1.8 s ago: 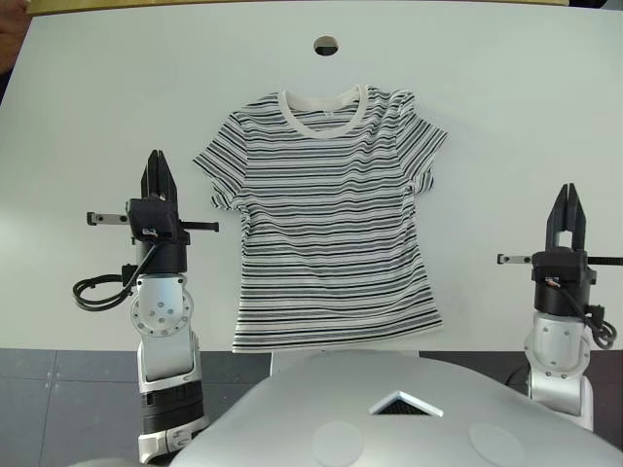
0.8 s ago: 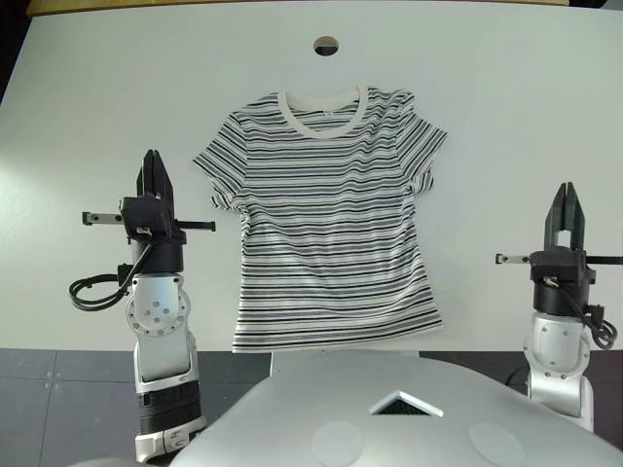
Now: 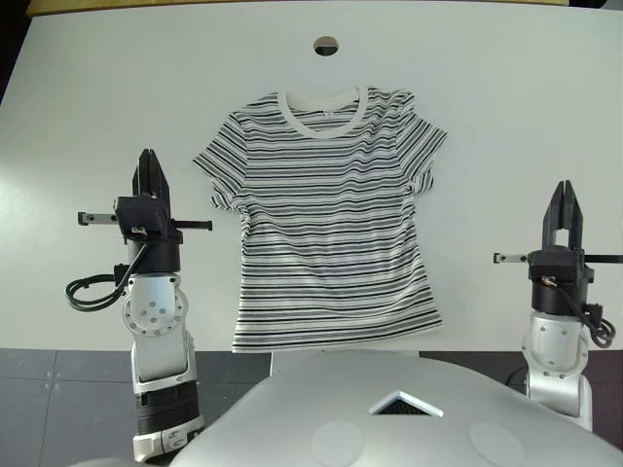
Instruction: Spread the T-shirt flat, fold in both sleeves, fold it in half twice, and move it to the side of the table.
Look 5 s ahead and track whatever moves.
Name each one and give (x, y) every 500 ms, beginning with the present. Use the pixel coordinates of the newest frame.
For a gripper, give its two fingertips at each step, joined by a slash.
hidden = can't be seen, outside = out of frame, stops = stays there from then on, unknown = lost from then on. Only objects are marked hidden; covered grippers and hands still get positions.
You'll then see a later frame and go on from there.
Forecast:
black and white striped T-shirt: (328, 218) (328, 218) (334, 216) (338, 217) (350, 215) (358, 213) (358, 213) (359, 213) (362, 215) stops
left gripper: (146, 149)/(152, 149) (158, 148)/(163, 148) (179, 145)/(184, 145) (189, 145)/(193, 145) (185, 139)/(189, 139) (198, 141)/(207, 140) (225, 151)/(243, 152) (237, 151)/(247, 153) (282, 141)/(287, 143) (320, 142)/(324, 145) (317, 105)/(337, 112)
right gripper: (562, 181)/(568, 180) (424, 153)/(428, 150) (417, 163)/(420, 160) (413, 181)/(415, 177) (429, 183)/(431, 180) (433, 160)/(437, 156) (416, 135)/(419, 131) (408, 140)/(412, 136) (413, 140)/(417, 136) (435, 128)/(440, 125) (481, 142)/(504, 138)

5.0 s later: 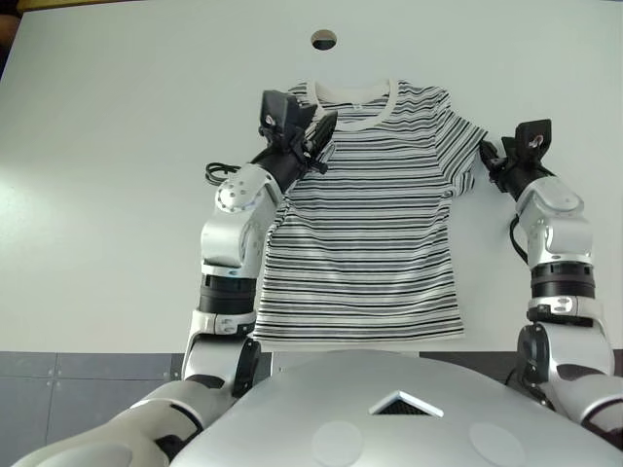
left gripper: (317, 105)/(337, 112) (312, 109)/(327, 114) (308, 114)/(317, 117) (303, 118)/(307, 120) (295, 122)/(299, 123) (287, 126)/(291, 127) (277, 123)/(281, 124) (257, 177)/(261, 182) (248, 266)/(248, 280) (265, 293)/(264, 304) (281, 305)/(279, 310)
right gripper: (481, 142)/(504, 138) (479, 141)/(496, 137) (476, 140)/(487, 136) (474, 139)/(479, 135) (432, 143)/(437, 138) (391, 146)/(396, 141) (373, 159)/(393, 147) (436, 217)/(458, 180) (474, 274)/(469, 239) (452, 294)/(444, 275) (426, 304)/(423, 300)

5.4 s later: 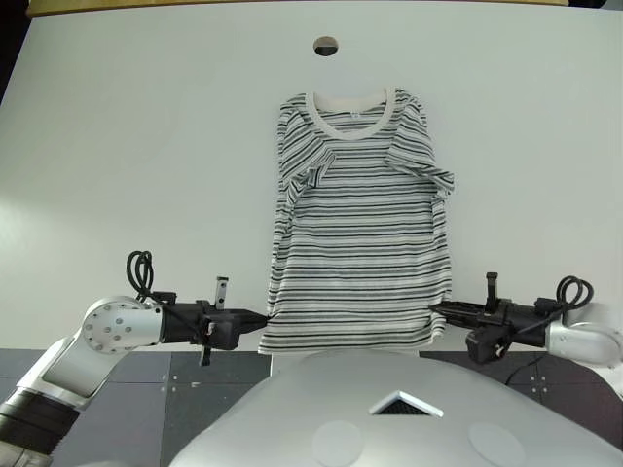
black and white striped T-shirt: (358, 225) (367, 230) (368, 194) (367, 181) (369, 180) (369, 180) (370, 181) (370, 186) (363, 208) (342, 229) (342, 229)
left gripper: (271, 317)/(270, 320) (268, 289)/(268, 292) (278, 180)/(278, 184) (267, 126)/(268, 132) (244, 107)/(247, 115) (350, 161)/(351, 163) (359, 208)/(360, 212) (349, 211)/(350, 215) (313, 203)/(314, 207) (304, 195)/(305, 200) (293, 220)/(291, 232)
right gripper: (430, 309)/(429, 306) (443, 300)/(444, 293) (448, 195)/(450, 185) (452, 146)/(452, 137) (473, 125)/(471, 118) (392, 155)/(393, 152) (411, 142)/(413, 138) (420, 156)/(422, 152) (426, 227)/(426, 223) (388, 276)/(387, 272) (390, 284)/(383, 272)

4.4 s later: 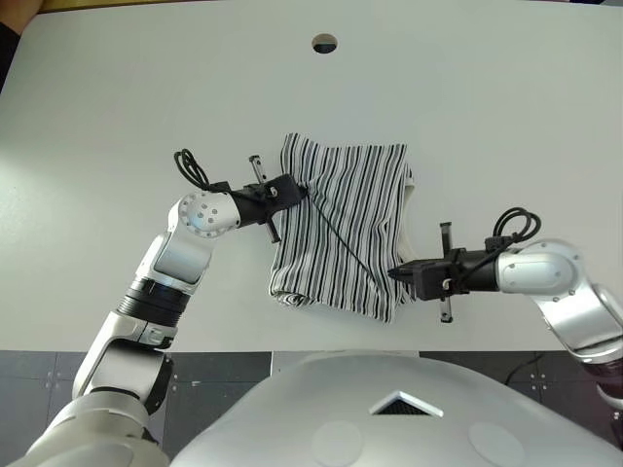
black and white striped T-shirt: (342, 229) (342, 229) (342, 229) (342, 229) (343, 235) (349, 257) (354, 235) (354, 213) (354, 207) stops
left gripper: (307, 190)/(308, 194) (295, 215)/(294, 225) (284, 240)/(280, 257) (278, 262)/(271, 285) (290, 280)/(280, 300) (289, 302)/(287, 308) (299, 232)/(298, 240) (308, 189)/(310, 197) (255, 127)/(255, 134) (302, 153)/(302, 158) (348, 179)/(349, 182)
right gripper: (387, 274)/(387, 271) (390, 282)/(384, 272) (392, 290)/(380, 273) (393, 295)/(376, 276) (391, 296)/(381, 290) (407, 307)/(405, 301) (410, 256)/(410, 243) (392, 198)/(392, 193) (442, 143)/(439, 135) (403, 182)/(402, 176) (365, 221)/(366, 217)

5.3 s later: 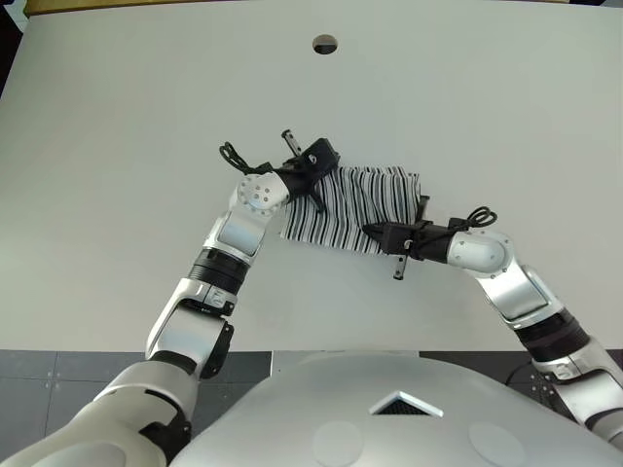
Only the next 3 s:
black and white striped T-shirt: (354, 206) (373, 206) (382, 203) (418, 199) (477, 198) (511, 203) (530, 205)
left gripper: (337, 155)/(339, 158) (274, 115)/(277, 118) (240, 99)/(243, 102) (234, 105)/(238, 107) (218, 116)/(222, 118) (193, 141)/(198, 142) (179, 155)/(185, 156)
right gripper: (362, 230)/(363, 227) (383, 206)/(384, 202) (371, 189)/(373, 186) (400, 183)/(403, 178) (499, 173)/(503, 169) (572, 159)/(577, 158) (610, 152)/(616, 152)

